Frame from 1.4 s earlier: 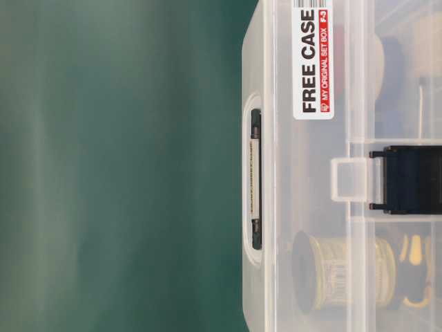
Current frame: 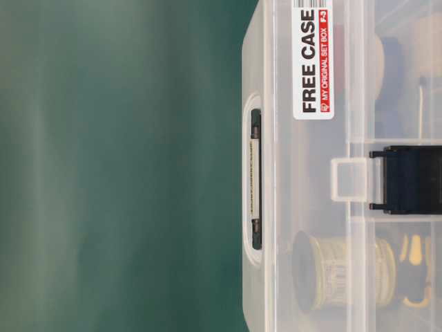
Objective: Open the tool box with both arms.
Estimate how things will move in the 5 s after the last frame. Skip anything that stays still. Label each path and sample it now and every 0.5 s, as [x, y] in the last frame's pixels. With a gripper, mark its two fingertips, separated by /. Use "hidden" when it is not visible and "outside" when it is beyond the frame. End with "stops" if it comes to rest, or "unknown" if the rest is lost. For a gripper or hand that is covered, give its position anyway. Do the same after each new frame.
translucent plastic toolbox lid: [298, 173] [280, 172] [263, 172] [245, 172] [232, 172] [220, 172] [217, 174] [220, 178] [226, 178] [233, 178] [240, 178]
right gripper: outside outside outside outside outside outside [197, 32]/[191, 32] [203, 45]/[197, 45] outside outside outside

